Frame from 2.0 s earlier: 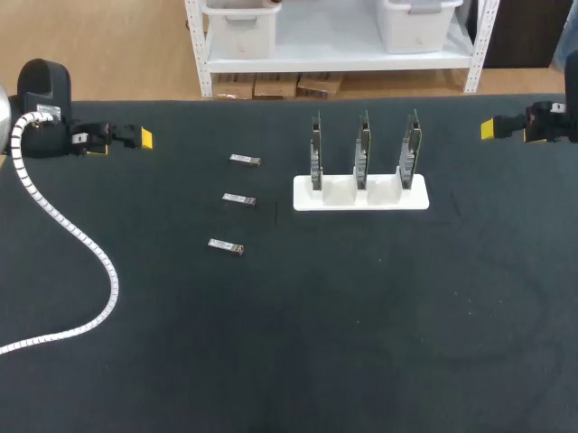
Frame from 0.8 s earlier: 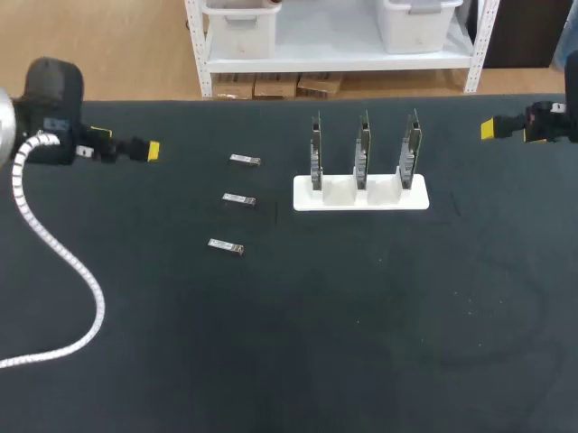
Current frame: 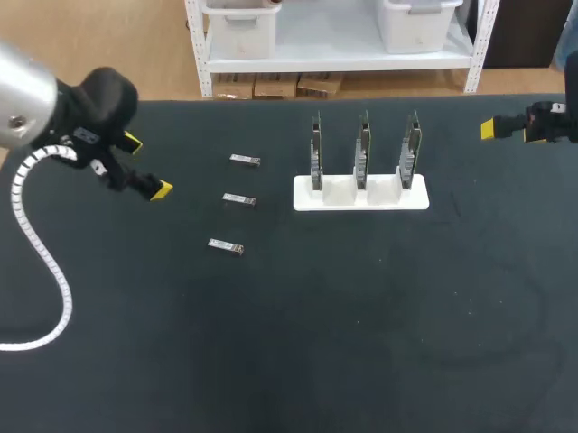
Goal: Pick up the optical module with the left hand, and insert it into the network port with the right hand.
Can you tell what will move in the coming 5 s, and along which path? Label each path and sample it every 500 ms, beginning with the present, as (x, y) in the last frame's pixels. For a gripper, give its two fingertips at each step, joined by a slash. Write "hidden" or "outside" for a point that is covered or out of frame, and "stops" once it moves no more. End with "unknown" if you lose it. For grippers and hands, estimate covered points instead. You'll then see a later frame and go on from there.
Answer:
robot's left gripper: (137, 149)/(164, 189) (163, 164)/(179, 209) (189, 170)/(197, 218) (194, 168)/(202, 215) (198, 163)/(204, 211) (236, 184)/(221, 235) (225, 197)/(211, 239) (218, 218)/(205, 258) (217, 218)/(206, 257) (222, 218)/(212, 256) (221, 223)/(212, 261)

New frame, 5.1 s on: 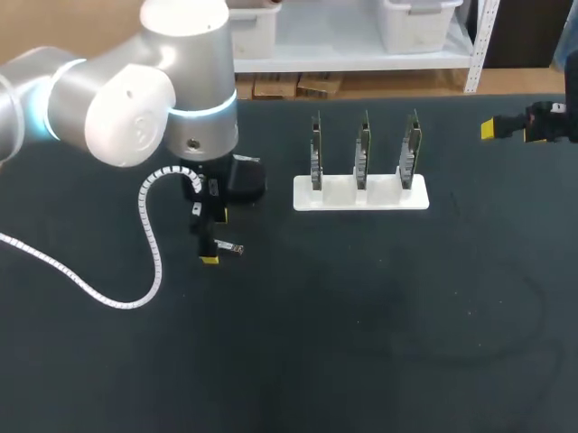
silver optical module: (226, 246) (226, 246) (229, 242) (248, 215) (271, 182) (277, 175) (283, 169) (291, 153) (303, 123) (315, 93) (325, 80)
robot's left gripper: (221, 223)/(212, 260) (220, 224)/(212, 256) (217, 235)/(215, 244) (231, 220)/(230, 225) (258, 182)/(258, 188) (272, 167)/(273, 174) (271, 167)/(271, 174) (271, 167)/(271, 174) (286, 140)/(286, 148) (298, 83)/(299, 91) (320, 98)/(322, 105)

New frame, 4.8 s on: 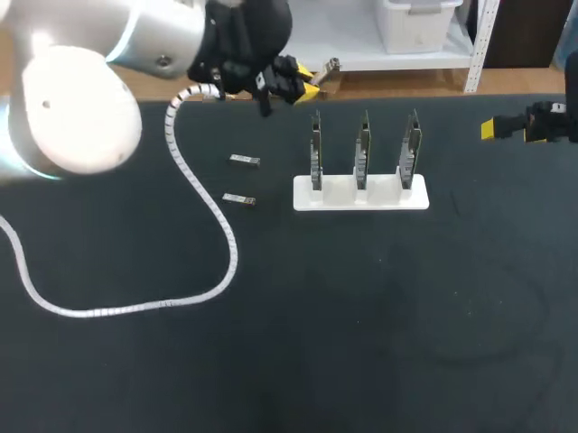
silver optical module: (322, 75) (330, 88) (331, 98) (334, 92) (334, 81) (329, 88) (324, 95) (319, 90) stops
robot's left gripper: (310, 83)/(312, 90) (319, 99)/(321, 106) (321, 105)/(322, 112) (322, 103)/(323, 110) (325, 94)/(327, 100) (323, 101)/(324, 106) (325, 109)/(325, 114) (320, 104)/(320, 108) stops
robot's right gripper: (485, 134)/(525, 137) (485, 134)/(525, 137) (485, 134)/(525, 137) (485, 134)/(525, 137) (485, 134)/(525, 137) (485, 134)/(525, 137) (485, 134)/(525, 137) (485, 134)/(525, 137) (485, 134)/(525, 137) (485, 133)/(525, 136) (439, 119)/(474, 101)

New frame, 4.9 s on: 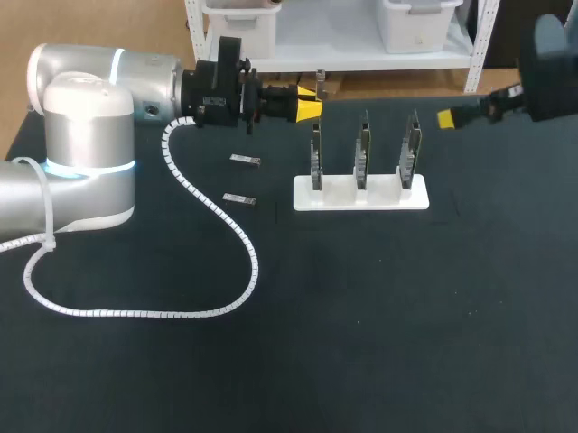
robot's right gripper: (444, 121)/(481, 107) (427, 100)/(450, 65) (392, 93)/(399, 51) (371, 90)/(365, 53) (356, 91)/(345, 58) (353, 88)/(343, 57) (353, 89)/(342, 57) (342, 85)/(329, 51) (319, 88)/(306, 53) (316, 92)/(304, 58) (317, 94)/(306, 58)

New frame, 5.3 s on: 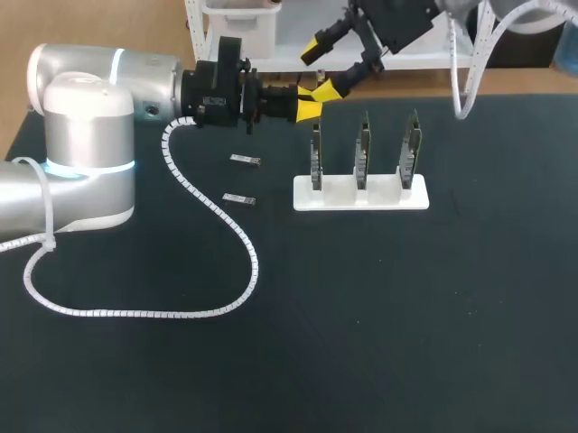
silver optical module: (321, 88) (320, 88) (314, 79) stops
robot's left gripper: (320, 102)/(320, 107) (319, 102)/(320, 106) (317, 97)/(317, 102) (318, 96)/(319, 104) (319, 87)/(321, 120) (319, 87)/(321, 120) (319, 87)/(321, 120) (309, 83)/(310, 119) (284, 82)/(283, 120) (281, 82)/(279, 121) (281, 78)/(278, 116)
robot's right gripper: (314, 96)/(303, 61) (314, 94)/(302, 60) (309, 84)/(305, 74) (310, 83)/(308, 75) stops

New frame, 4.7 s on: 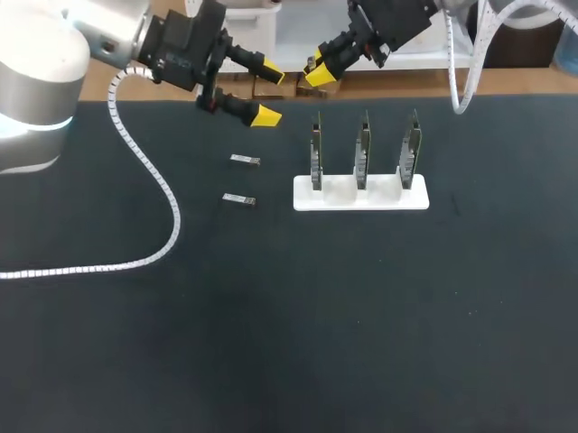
silver optical module: (313, 76) (313, 77) (311, 86) (312, 104) (316, 112) (315, 109) (313, 106) (318, 109) (323, 111) (321, 113) (317, 115)
robot's right gripper: (309, 78)/(307, 73) (309, 78)/(307, 73) (303, 83)/(301, 78) (307, 108)/(305, 102) (312, 106)/(311, 99) (314, 108)/(313, 101) (306, 107)/(305, 102) (307, 108)/(306, 102) (320, 114)/(319, 108) (313, 113)/(312, 107) (312, 114)/(311, 108)

